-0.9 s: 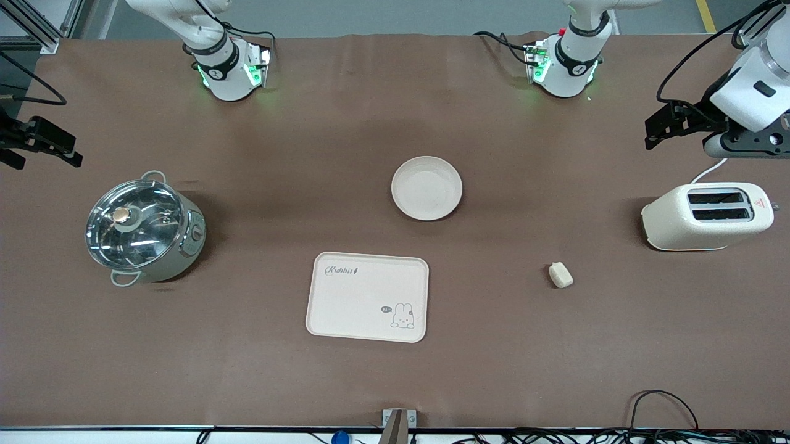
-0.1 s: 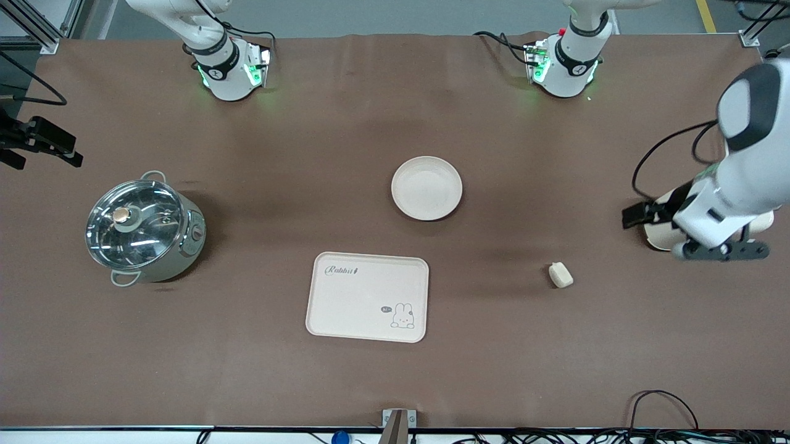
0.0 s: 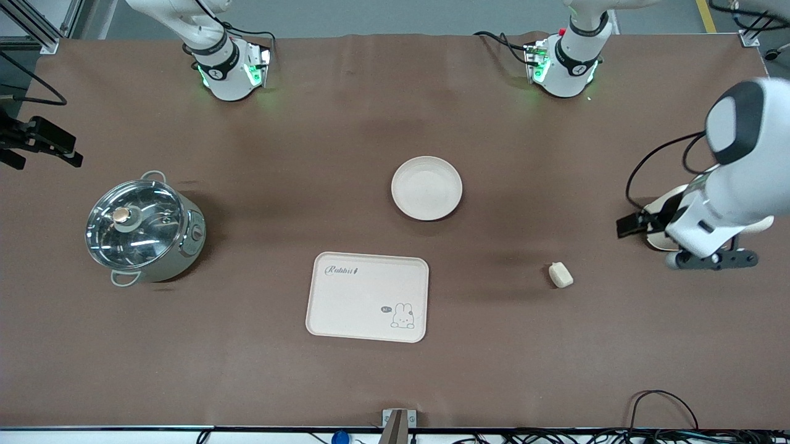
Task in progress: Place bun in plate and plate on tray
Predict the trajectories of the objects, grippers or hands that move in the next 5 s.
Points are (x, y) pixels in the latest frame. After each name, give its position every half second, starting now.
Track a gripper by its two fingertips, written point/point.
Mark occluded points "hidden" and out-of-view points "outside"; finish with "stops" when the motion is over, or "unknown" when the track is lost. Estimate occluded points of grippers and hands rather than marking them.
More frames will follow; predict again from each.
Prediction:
small white bun: (560, 274) (560, 274) (560, 274) (560, 274) (542, 262) (520, 248) (462, 218) hidden hidden (417, 181) (417, 181)
robot's left gripper: (621, 234)/(664, 232) (586, 263)/(620, 255) (567, 278)/(595, 266) (554, 280)/(575, 269) (551, 277)/(558, 274) (524, 258)/(528, 257) (456, 216)/(461, 215) (421, 187)/(427, 185) (413, 184)/(431, 180) (417, 194)/(451, 186) (508, 220)/(550, 212)
robot's right gripper: (25, 164)/(78, 162) (25, 164)/(78, 162) (25, 164)/(79, 162) (25, 164)/(79, 162) (25, 164)/(79, 162) (25, 164)/(79, 162) (25, 164)/(78, 162) (25, 164)/(78, 162) (28, 166)/(81, 163) (122, 190)/(166, 181) (279, 220)/(314, 222)

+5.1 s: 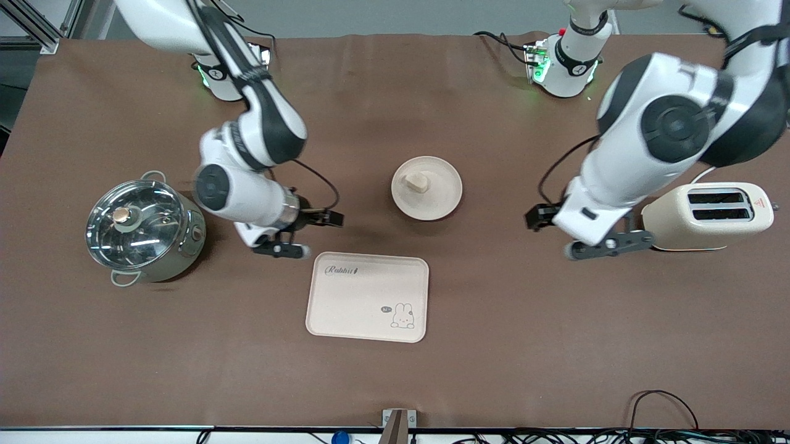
small white bun: (417, 181) (417, 181) (418, 183) (423, 190) (413, 219) (390, 263) (374, 288) (374, 295) stops
round cream plate: (427, 187) (427, 187) (427, 189) (426, 198) (410, 227) (383, 270) (366, 295) stops
robot's left gripper: (538, 227)/(583, 219) (606, 193)/(660, 187) (643, 158)/(700, 157) (661, 154)/(716, 153) (658, 152)/(713, 152) (662, 148)/(718, 147) (662, 144)/(718, 144) (661, 145)/(717, 144) (660, 145)/(715, 145) (652, 147)/(706, 147) (650, 147)/(704, 147)
robot's right gripper: (307, 221)/(339, 224) (357, 214)/(386, 216) (375, 204)/(397, 204) (388, 199)/(396, 199) (384, 212)/(385, 212) (340, 264)/(341, 264) (330, 286)/(331, 287) (303, 298)/(317, 302) (186, 296)/(223, 298) (95, 256)/(139, 259) (34, 206)/(84, 205)

